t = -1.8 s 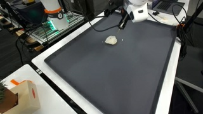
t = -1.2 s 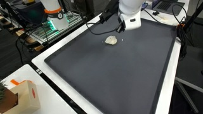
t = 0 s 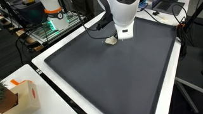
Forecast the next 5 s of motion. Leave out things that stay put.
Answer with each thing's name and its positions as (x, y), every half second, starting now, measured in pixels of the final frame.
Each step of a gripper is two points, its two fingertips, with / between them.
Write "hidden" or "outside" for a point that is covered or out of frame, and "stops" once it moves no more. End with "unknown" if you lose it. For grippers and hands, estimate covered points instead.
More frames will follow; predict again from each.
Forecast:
gripper: (121, 35)/(122, 34) (120, 37)/(121, 36) (119, 38)/(121, 37) (119, 38)/(121, 37) (120, 36)/(122, 34) (121, 31)/(122, 29) (122, 26)/(124, 25) (124, 21)/(125, 19) (120, 21)/(121, 19) (119, 21)/(119, 20) (117, 22)/(118, 21)

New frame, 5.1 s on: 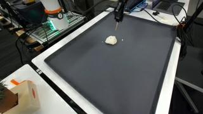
thin wooden stick: (117, 26) (116, 29) (115, 32) (113, 34) (112, 37) (111, 38) (111, 38) (111, 39) (110, 39) (111, 39) (112, 37)
gripper: (117, 22)/(118, 21) (117, 25)/(118, 24) (114, 31)/(115, 30) (112, 34)/(113, 32) (112, 34)/(113, 33) (112, 35)/(112, 34) (111, 36)/(112, 35) (111, 37)/(112, 36) (111, 38)/(112, 36) (111, 38)/(112, 36) (112, 35)/(113, 34)

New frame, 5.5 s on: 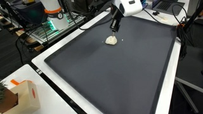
thin wooden stick: (113, 35) (114, 33) (114, 32) (112, 37) (111, 41) (107, 45) (105, 46) (104, 48) (104, 48) (105, 48) (106, 48)
gripper: (113, 32)/(114, 30) (113, 29)/(114, 27) (114, 29)/(114, 27) (115, 31)/(116, 29) (113, 37)/(114, 36) (109, 40)/(110, 39) (106, 42)/(107, 42) (105, 44)/(106, 44) (106, 44)/(107, 44) (107, 43)/(108, 43) (109, 43)/(109, 43)

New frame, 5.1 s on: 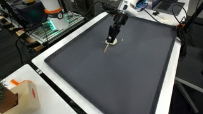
thin wooden stick: (106, 48) (108, 47) (110, 44) (111, 40) (112, 37) (113, 33) (114, 31) (114, 30) (116, 28) (115, 27) (113, 26)
gripper: (109, 43)/(110, 43) (111, 42)/(111, 41) (112, 39)/(113, 39) (113, 35)/(113, 35) (113, 31)/(114, 30) (114, 28)/(114, 27) (114, 27)/(115, 25) (115, 26)/(115, 25) (117, 24)/(116, 22) (115, 23)/(114, 21) (113, 23)/(113, 22)

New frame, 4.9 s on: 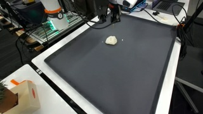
thin wooden stick: (113, 26) (114, 27) (114, 30) (113, 33) (112, 35) (112, 36) hidden hidden hidden (122, 23) (121, 21)
gripper: (113, 23)/(113, 22) (112, 23)/(111, 21) (112, 23)/(112, 22) (113, 24)/(113, 22) (114, 25)/(114, 24) (115, 26)/(115, 24) (116, 26)/(116, 24) (115, 27)/(115, 25) (117, 25)/(117, 23) (119, 22)/(120, 20) (119, 18)/(119, 16)

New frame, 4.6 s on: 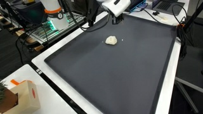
thin wooden stick: (122, 23) (120, 20) (117, 20) (115, 21) (113, 22) (110, 29) (108, 35) (108, 37) stops
gripper: (120, 21)/(120, 19) (118, 17)/(118, 15) (115, 15)/(115, 14) (113, 17)/(113, 15) (113, 17)/(113, 15) (109, 26)/(109, 25) (107, 33)/(107, 31) (108, 34)/(108, 33) stops

